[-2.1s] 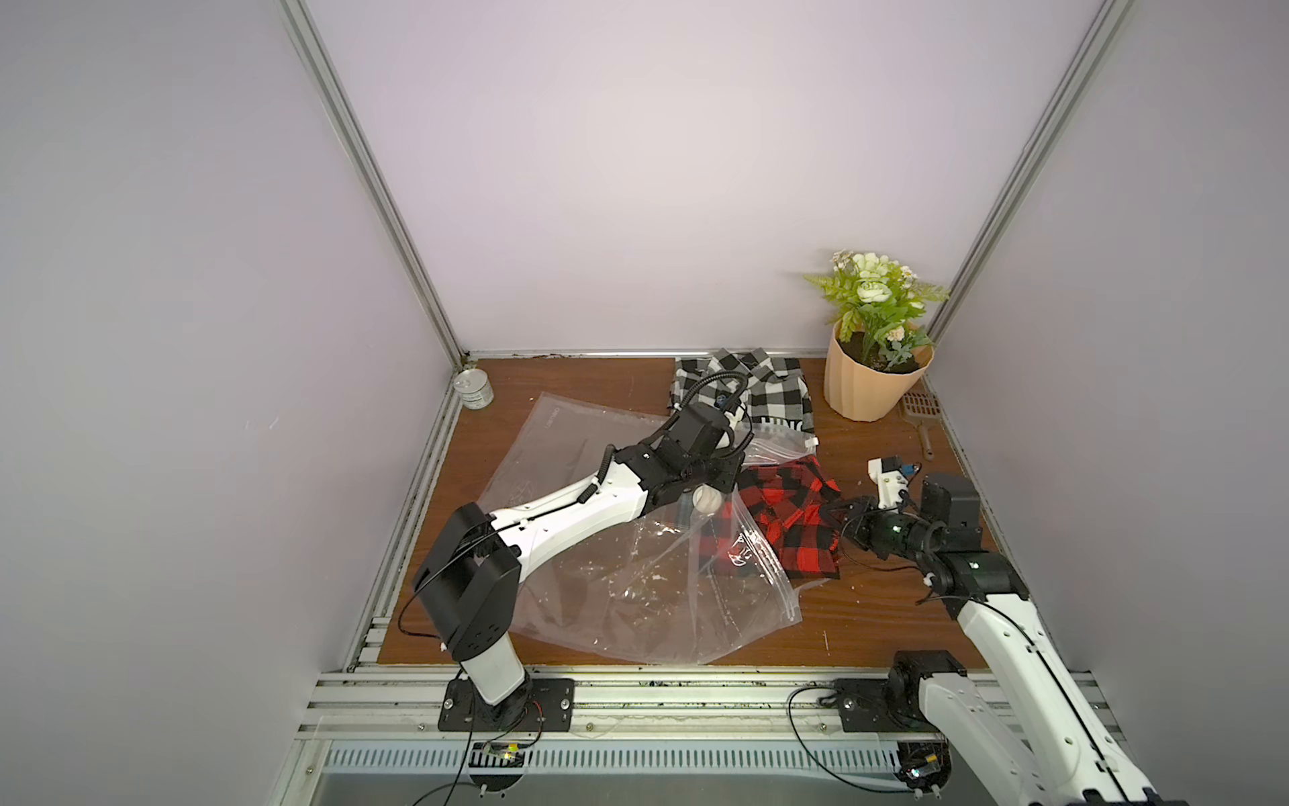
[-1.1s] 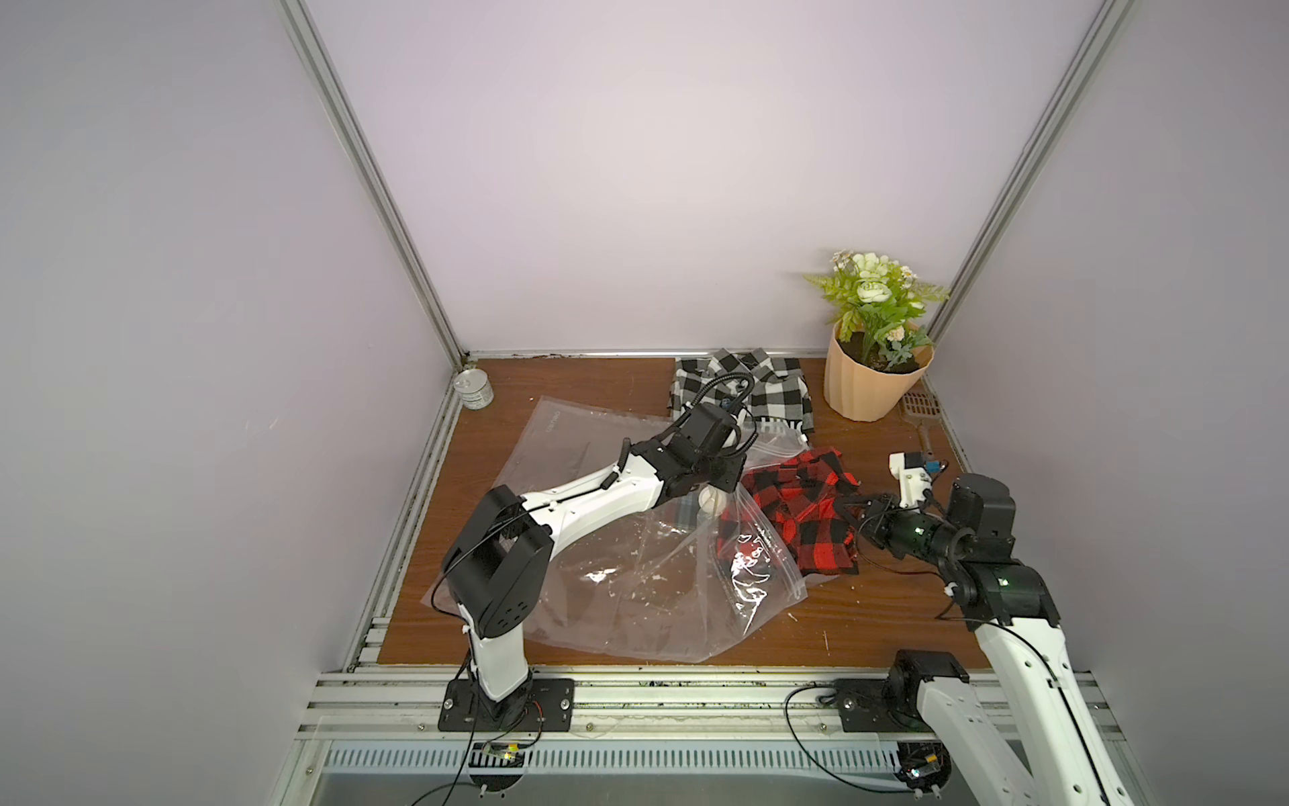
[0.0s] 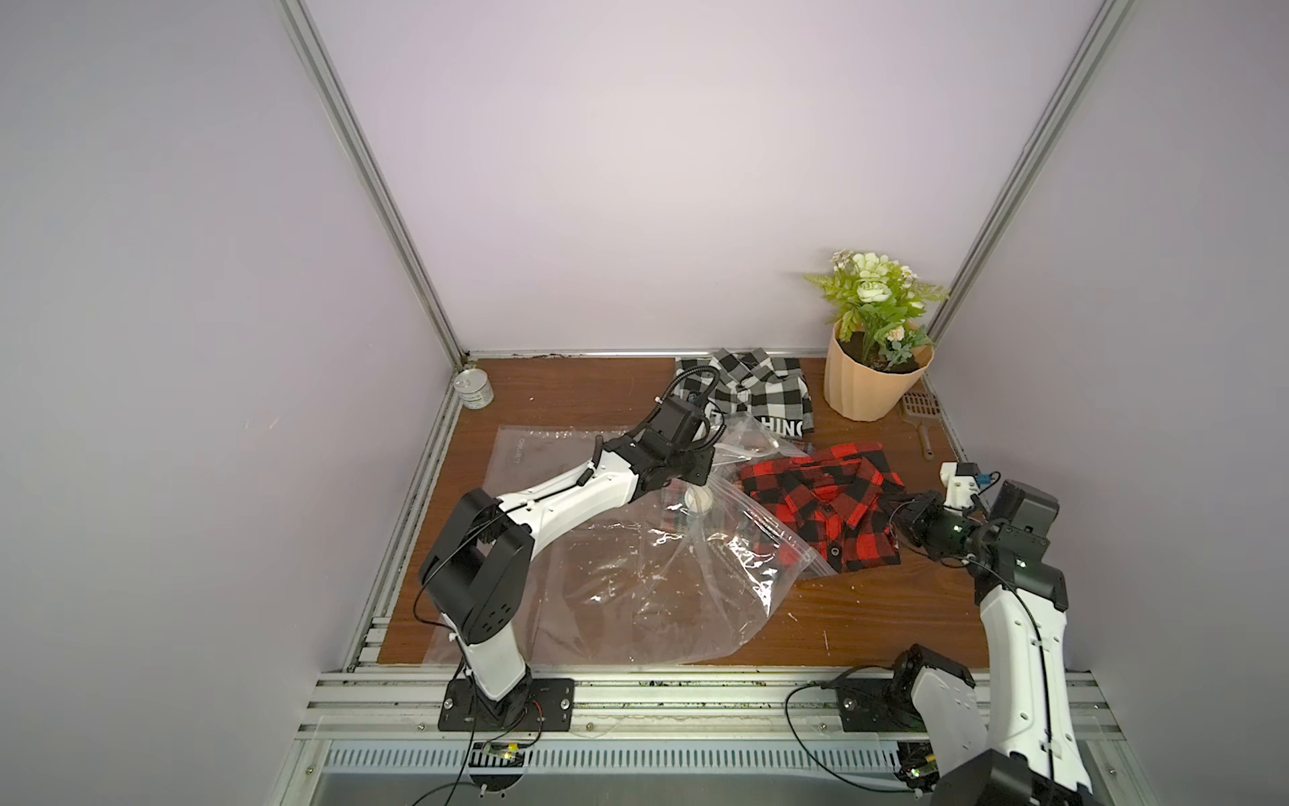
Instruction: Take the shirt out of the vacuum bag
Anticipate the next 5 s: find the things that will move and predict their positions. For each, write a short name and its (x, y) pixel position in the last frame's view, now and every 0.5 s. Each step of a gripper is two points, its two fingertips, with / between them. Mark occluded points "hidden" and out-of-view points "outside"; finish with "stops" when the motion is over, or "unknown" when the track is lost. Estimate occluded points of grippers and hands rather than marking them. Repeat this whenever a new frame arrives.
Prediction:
clear plastic vacuum bag: (614, 542) (612, 536) (608, 530) (603, 528) (583, 523) (571, 520) (577, 515) (583, 509) (592, 498) (598, 496) (626, 477)
red and black plaid shirt: (824, 506) (824, 504) (832, 500) (851, 494) (875, 508) (889, 508) (883, 499) (892, 508) stops
robot's left gripper: (701, 455)/(701, 455) (689, 430)/(689, 430) (672, 421)/(672, 421) (660, 419)/(660, 419) (645, 407)/(645, 407) (642, 401)/(642, 401) (656, 404)/(656, 404) (666, 404)/(666, 404) (664, 376)/(664, 376) (662, 377)/(662, 377) (674, 347)/(674, 347)
robot's right gripper: (882, 494)/(883, 495) (890, 496)/(890, 498) (897, 501)/(898, 502) (915, 503)/(916, 505) (933, 517)/(934, 519) (950, 511)/(952, 513) (930, 491)/(939, 497) (919, 453)/(956, 478) (863, 497)/(902, 518) (840, 483)/(880, 495) (839, 481)/(881, 495)

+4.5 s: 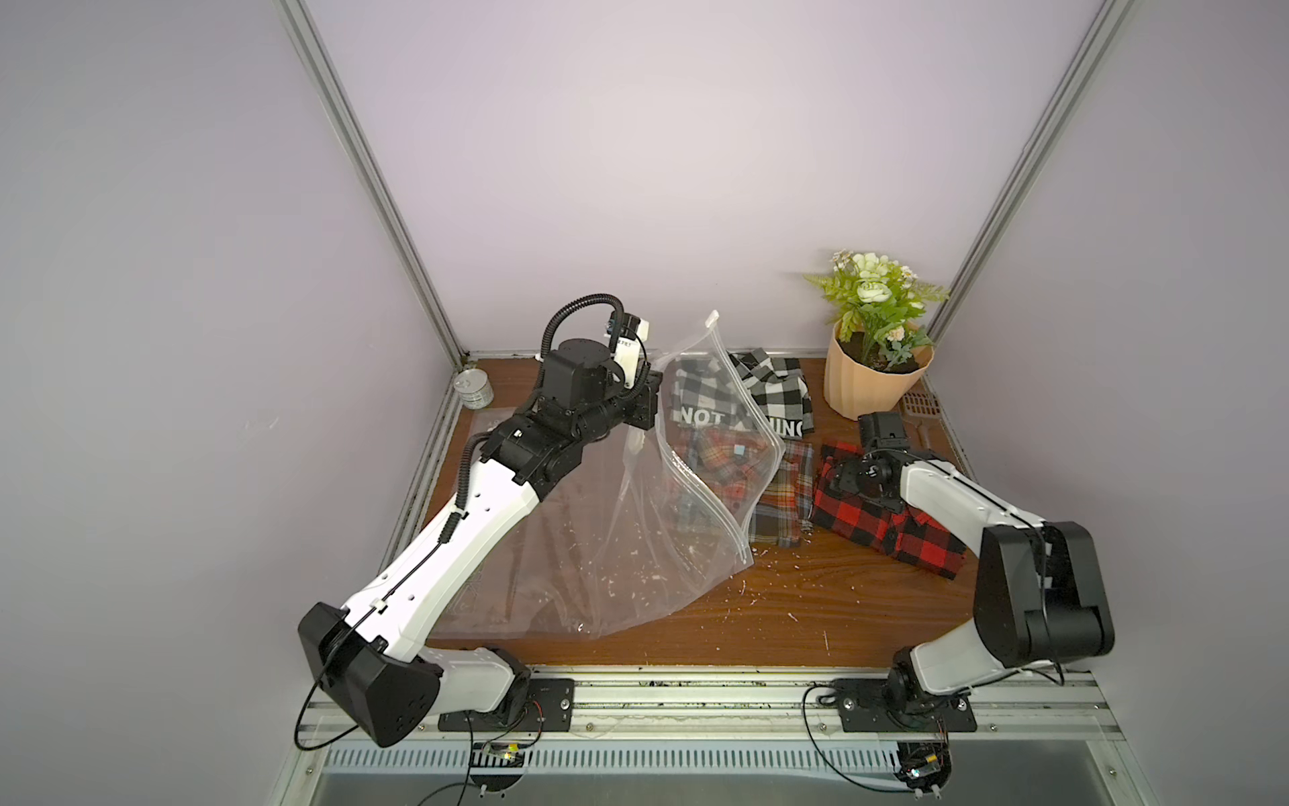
clear plastic vacuum bag: (596, 498) (624, 478) (647, 463) (634, 480) (629, 495) (620, 494) (614, 492) (612, 494) stops
robot's left gripper: (662, 377)/(662, 377) (671, 349)/(671, 349) (698, 356)/(698, 356) (699, 381)/(730, 389) (606, 364)/(635, 364) (585, 419)/(589, 418) (587, 446)/(587, 446) (587, 462)/(587, 462) stops
robot's right gripper: (841, 480)/(881, 494) (840, 486)/(883, 500) (791, 471)/(820, 485) (754, 473)/(776, 487) (741, 473)/(760, 487) (742, 476)/(760, 489) (734, 478)/(750, 489) (724, 485)/(739, 495) (741, 524)/(756, 532) (730, 534)/(745, 542) (730, 542)/(737, 545)

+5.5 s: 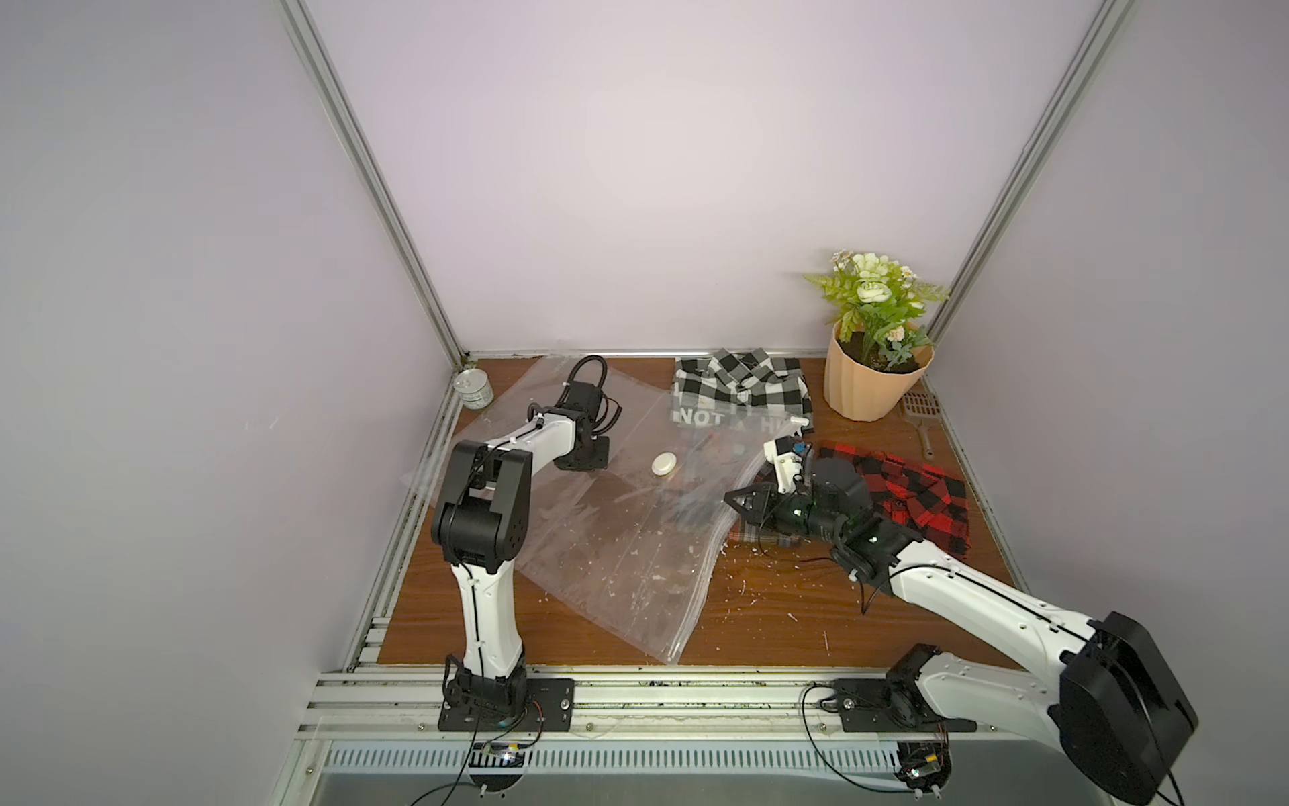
clear plastic vacuum bag: (606, 494) (628, 476) (608, 460) (596, 456) (605, 455) (608, 445) (594, 445) (575, 449) (583, 446) (599, 443) (612, 443)
robot's left gripper: (592, 464)/(592, 464) (611, 479)/(611, 479) (622, 496)/(622, 496) (626, 487)/(626, 487) (600, 455)/(600, 455) (622, 498)/(622, 498) (633, 513)/(633, 513) (580, 452)/(582, 452) (574, 478)/(574, 478) (592, 509)/(592, 509) (635, 528)/(635, 528)
robot's right gripper: (726, 497)/(726, 497) (736, 453)/(736, 454) (715, 424)/(715, 424) (691, 401)/(692, 401) (723, 385)/(723, 385) (708, 362)/(708, 363) (676, 371)/(677, 371) (636, 362)/(636, 362) (648, 381)/(648, 381) (705, 359)/(706, 360) (713, 353)/(713, 354)

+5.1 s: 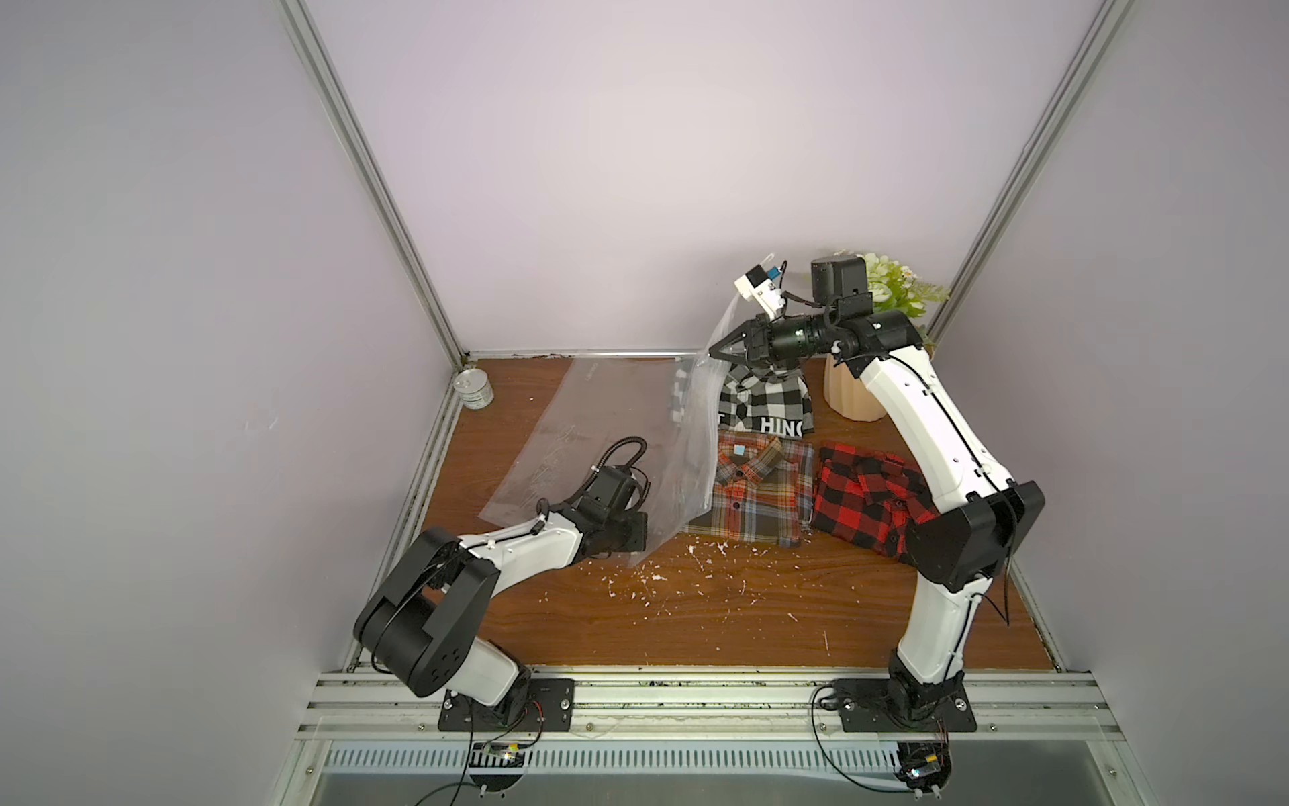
clear plastic vacuum bag: (614, 443) (599, 453) (584, 462) (577, 465) (572, 462) (569, 464) (560, 467) (557, 473) (560, 482) (548, 486) (562, 486)
robot's left gripper: (639, 533)/(639, 533) (644, 539)/(644, 539) (633, 538)/(633, 538) (614, 541)/(614, 541) (620, 541)/(620, 541) (621, 543)/(621, 543) (620, 545)/(620, 545) (618, 539)/(618, 539) (583, 486)/(583, 486) (552, 474)/(552, 474) (546, 477)/(546, 477)
robot's right gripper: (709, 347)/(710, 347) (643, 368)/(644, 368) (642, 370)/(642, 370) (646, 366)/(646, 367) (612, 370)/(612, 370) (594, 388)/(594, 388) (564, 377)/(564, 378) (561, 412)/(562, 412) (556, 412)/(556, 413) (536, 415)/(539, 420) (526, 424)/(536, 438)

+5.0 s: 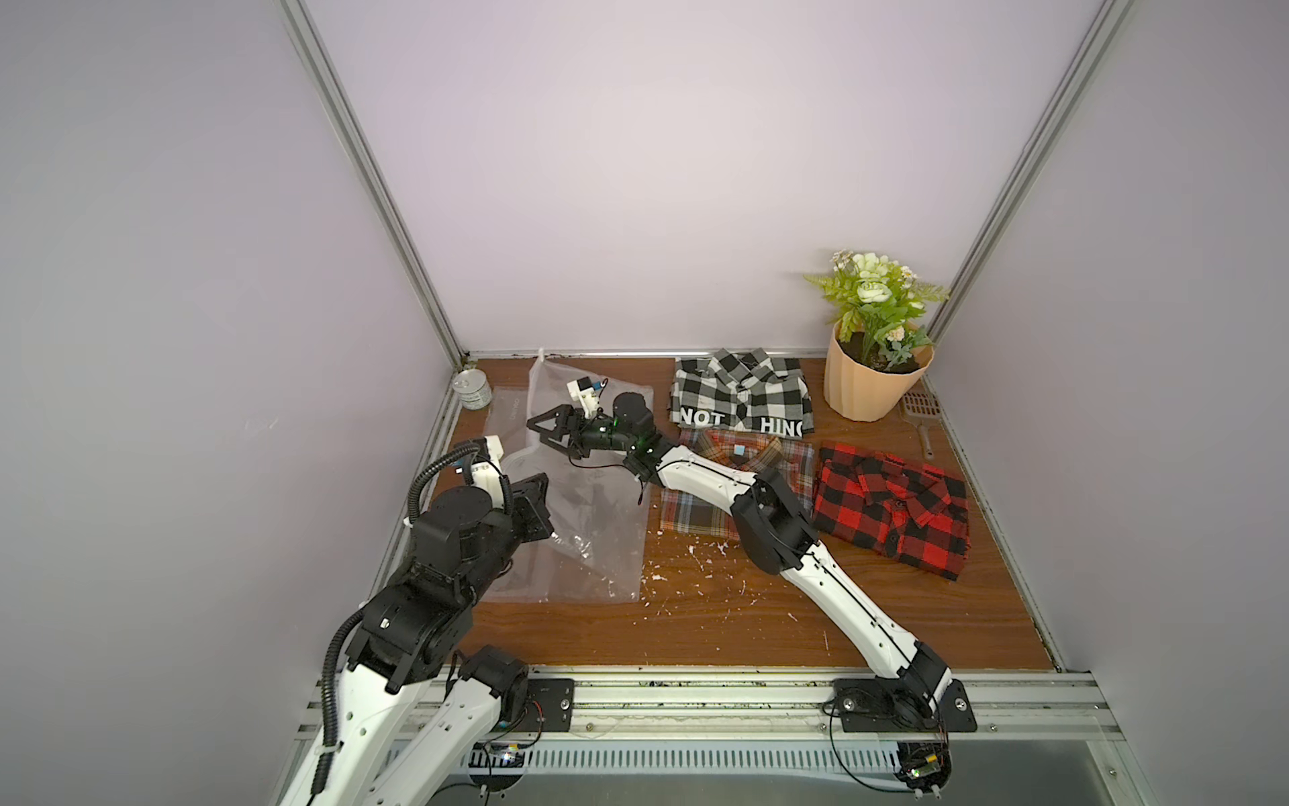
robot's left gripper: (546, 477)/(546, 477) (545, 481)/(545, 481) (583, 495)/(583, 495) (631, 503)/(652, 503) (672, 476)/(693, 479) (690, 490)/(707, 492) (647, 455)/(665, 455) (629, 468)/(647, 467) stops
robot's right gripper: (526, 424)/(536, 438) (529, 420)/(538, 436) (608, 386)/(628, 396) (758, 447)/(797, 462) (739, 424)/(780, 433) (719, 395)/(759, 398) (713, 399)/(752, 400) (687, 393)/(724, 395) (696, 376)/(738, 375) (716, 490)/(760, 485) (702, 492)/(744, 482)

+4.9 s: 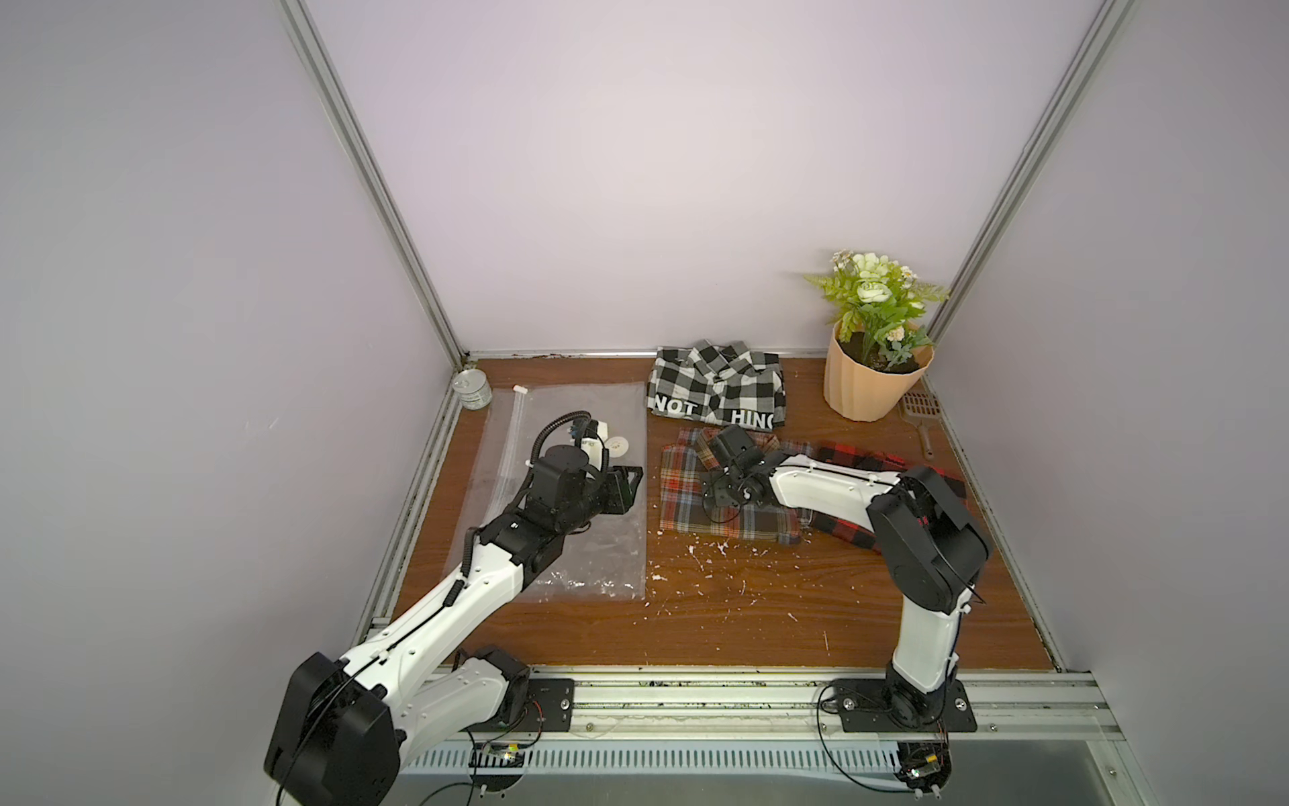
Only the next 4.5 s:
red and black plaid shirt: (892, 508) (892, 508) (892, 508) (892, 508) (887, 506) (887, 507) (888, 511) (867, 528) (847, 545) (820, 566)
robot's left gripper: (623, 472)/(642, 472) (622, 472)/(641, 472) (624, 474)/(645, 475) (638, 484)/(666, 489) (629, 480)/(658, 487) (648, 496)/(681, 511) (656, 507)/(690, 527) (657, 514)/(692, 535) (662, 513)/(696, 533) (649, 502)/(692, 522)
robot's right gripper: (706, 493)/(749, 485) (687, 484)/(729, 472) (723, 456)/(771, 453) (801, 530)/(855, 534) (803, 524)/(853, 520) (820, 517)/(852, 513) (839, 525)/(843, 525) (821, 548)/(824, 548) (815, 570)/(819, 571) (772, 589)/(776, 589)

